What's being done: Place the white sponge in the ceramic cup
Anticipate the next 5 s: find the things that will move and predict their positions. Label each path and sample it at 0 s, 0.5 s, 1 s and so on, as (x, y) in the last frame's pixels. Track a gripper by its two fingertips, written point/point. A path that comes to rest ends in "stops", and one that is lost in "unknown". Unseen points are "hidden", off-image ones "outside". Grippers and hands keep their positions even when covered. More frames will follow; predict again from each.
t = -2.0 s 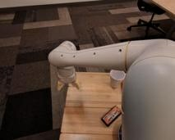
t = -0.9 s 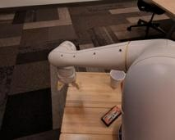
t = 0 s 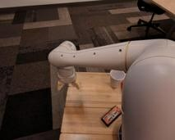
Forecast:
robot's right gripper: (61, 92)/(78, 90) (61, 92)/(78, 90) (61, 92)/(78, 90) (61, 92)/(78, 90) (61, 92)/(78, 90) (66, 91)/(83, 90) (80, 91)/(96, 90) (102, 88)/(119, 88) (101, 88)/(118, 88) (111, 89)/(128, 90) (127, 88)/(145, 91)

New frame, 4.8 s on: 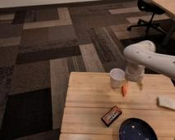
white sponge: (167, 103) (167, 103) (167, 103) (167, 103) (167, 103) (167, 103) (167, 103) (167, 103) (167, 103) (166, 102) (167, 95)
robot's right gripper: (125, 88)/(144, 91) (126, 88)/(144, 91) (131, 86)/(150, 89) (146, 86)/(165, 91) (151, 90)/(169, 97) (153, 94)/(170, 92) (153, 94)/(170, 91) (157, 96)/(173, 95) (160, 99)/outside (158, 102)/outside (165, 96)/(168, 97)

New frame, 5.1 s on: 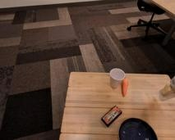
white sponge: (167, 93) (162, 83) (141, 72) (136, 70) (136, 69) (135, 67) (134, 65) (130, 64) (126, 67) (122, 68) (120, 69)
robot's right gripper: (165, 93)/(168, 94) (156, 82)/(157, 82) (132, 72)/(134, 71) (132, 72)/(133, 70) (131, 72)/(133, 70) (131, 72)/(133, 71) (126, 67)/(127, 66) (126, 68)/(127, 66) (122, 71)/(122, 70) (115, 71)/(116, 69) (116, 72)/(116, 71)

